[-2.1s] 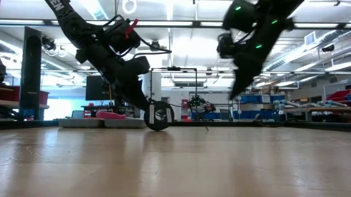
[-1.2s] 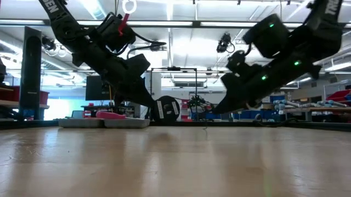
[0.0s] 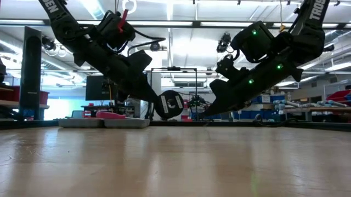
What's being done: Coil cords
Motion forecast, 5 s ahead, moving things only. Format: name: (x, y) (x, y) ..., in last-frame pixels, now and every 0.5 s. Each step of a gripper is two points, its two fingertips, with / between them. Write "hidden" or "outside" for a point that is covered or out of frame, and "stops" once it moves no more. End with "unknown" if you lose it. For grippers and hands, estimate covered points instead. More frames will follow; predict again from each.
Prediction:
black spool with white labels: (169, 105) (178, 91) hidden hidden (163, 116) (163, 116) (163, 116) (163, 116) (162, 117) stops
thin black cord: (194, 108) (196, 108) (160, 117) (157, 118) (154, 120) (153, 120) (153, 120) (153, 120) (152, 121) (150, 119) (148, 121)
robot's left gripper: (160, 101)/(160, 101) (167, 91)/(167, 91) (166, 91)/(166, 91) (157, 103)/(157, 103) (155, 112)/(155, 112) (155, 111)/(155, 111) (156, 111)/(156, 111) (155, 111)/(155, 111) (155, 111)/(155, 111) (156, 110)/(156, 110) (158, 107)/(158, 107)
robot's right gripper: (205, 115)/(207, 115) (205, 117)/(205, 117) (158, 112)/(158, 112) (155, 106)/(156, 106) (168, 93)/(169, 94) (195, 98)/(196, 98) (194, 100)/(195, 101) (156, 113)/(162, 115) (145, 127)/(153, 126) (148, 128)/(154, 126) (149, 126)/(151, 126)

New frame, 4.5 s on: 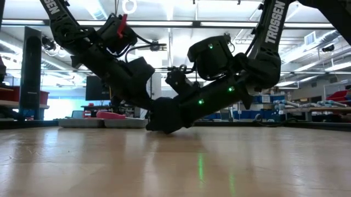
black spool with white labels: (161, 117) (160, 116) (159, 116) (158, 116) (158, 116) (158, 115) (159, 101) (160, 100) stops
thin black cord: (150, 119) (148, 121) (147, 122) (146, 123) (146, 123) (148, 123) (153, 121) (155, 118) (165, 117) (174, 115) (179, 112)
robot's left gripper: (156, 110)/(156, 110) (158, 107)/(158, 107) (152, 111)/(152, 111) (152, 111)/(152, 111) (152, 111)/(152, 111) (151, 111)/(151, 111) (149, 101)/(149, 101) (151, 97)/(151, 97) (151, 98)/(151, 98) (152, 96)/(152, 96) (153, 94)/(153, 94)
robot's right gripper: (148, 128)/(154, 126) (149, 126)/(151, 126) (149, 126)/(155, 125) (142, 126)/(150, 122) (143, 126)/(149, 124) (165, 128)/(168, 124) (180, 112)/(184, 112) (162, 120)/(169, 117) (176, 101)/(184, 95) (173, 115)/(181, 113) (176, 119)/(183, 118)

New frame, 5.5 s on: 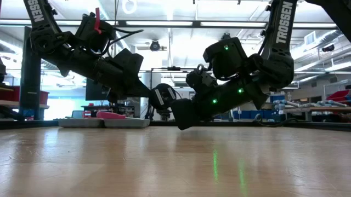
black spool with white labels: (162, 97) (164, 94) (162, 96) (157, 108) (152, 117) (157, 112) (174, 117) (184, 118) stops
thin black cord: (182, 109) (186, 117) (179, 119) (156, 114) (156, 119) (161, 114) (178, 113) (177, 120) stops
robot's left gripper: (153, 94)/(153, 94) (154, 93)/(154, 93) (156, 88)/(156, 88) (149, 102)/(149, 102) (146, 109)/(146, 109) (147, 110)/(147, 110) (146, 111)/(146, 111) (150, 102)/(150, 102) (152, 98)/(156, 96) (171, 104)/(177, 102) (176, 108)/(182, 106)
robot's right gripper: (178, 119)/(180, 118) (176, 120)/(177, 120) (157, 116)/(157, 116) (142, 106)/(142, 106) (140, 106)/(140, 106) (157, 100)/(157, 100) (168, 101)/(169, 101) (178, 111)/(178, 111) (180, 113)/(181, 113) (182, 112)/(183, 113) (185, 114)/(186, 114)

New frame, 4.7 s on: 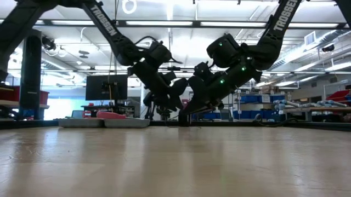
black spool with white labels: (184, 118) (184, 118) (184, 118) (184, 118) (184, 118) (184, 118) (184, 118) (186, 118) (186, 117) (173, 110) (147, 105)
thin black cord: (178, 121) (178, 122) (178, 122) (178, 122) (178, 122) (178, 122) (178, 122) (179, 123) (180, 125) (178, 127) (167, 129)
robot's left gripper: (177, 110)/(183, 108) (173, 109)/(179, 107) (174, 109)/(180, 107) (177, 107)/(182, 105) (178, 108)/(182, 107) (179, 113)/(182, 111) (178, 115)/(182, 114) (182, 112)/(182, 111) (183, 113)/(183, 113) (168, 105)/(168, 105) (138, 98)/(138, 98)
robot's right gripper: (184, 113)/(185, 114) (185, 114)/(186, 114) (184, 113)/(186, 114) (184, 114)/(186, 114) (184, 114)/(186, 114) (184, 114)/(186, 114) (184, 114)/(186, 114) (184, 114)/(186, 114) (184, 116)/(186, 117) (179, 103)/(180, 104) (174, 93)/(174, 94)

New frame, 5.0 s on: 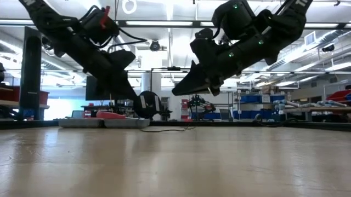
thin black cord: (167, 129) (165, 129) (164, 128) (164, 128) (163, 128) (162, 129) (159, 129) (158, 129) (162, 129) (166, 129) (169, 129)
robot's right gripper: (174, 93)/(174, 94) (174, 92)/(175, 93) (168, 107)/(172, 108) (160, 104)/(163, 105) (157, 103)/(158, 103) (157, 103)/(157, 103) (156, 101)/(156, 101) (154, 97)/(154, 97) (153, 96)/(153, 96) (162, 92)/(162, 94) (197, 121)/(197, 121)

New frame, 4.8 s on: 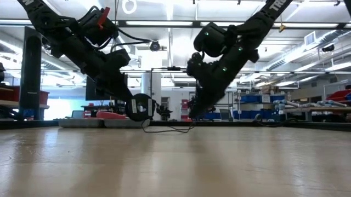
black spool with white labels: (140, 107) (141, 106) (143, 105) (146, 101) (150, 95) (154, 89) (153, 94) (149, 109) (147, 115) stops
thin black cord: (168, 129) (169, 129) (170, 129) (170, 126) (169, 116) (167, 106) (161, 105) (155, 110) (153, 117) (156, 125) (157, 130)
pink plastic tool: (111, 115) (111, 115) (111, 115) (111, 115) (111, 115) (111, 115) (111, 115) (110, 115) (112, 119) (116, 124) (120, 127)
robot's left gripper: (135, 102)/(135, 102) (135, 102)/(135, 102) (137, 99)/(137, 99) (142, 93)/(142, 93) (138, 98)/(138, 98) (146, 89)/(146, 89) (147, 86)/(147, 86) (140, 113)/(140, 113) (137, 120)/(137, 120) stops
robot's right gripper: (189, 116)/(190, 117) (198, 122)/(196, 120) (195, 130)/(192, 127) (184, 126)/(184, 126) (162, 89)/(162, 89) (181, 106)/(181, 106) (146, 112)/(146, 112) (132, 107)/(134, 107) (158, 93)/(159, 93) (206, 102)/(206, 102) (194, 105)/(194, 105)

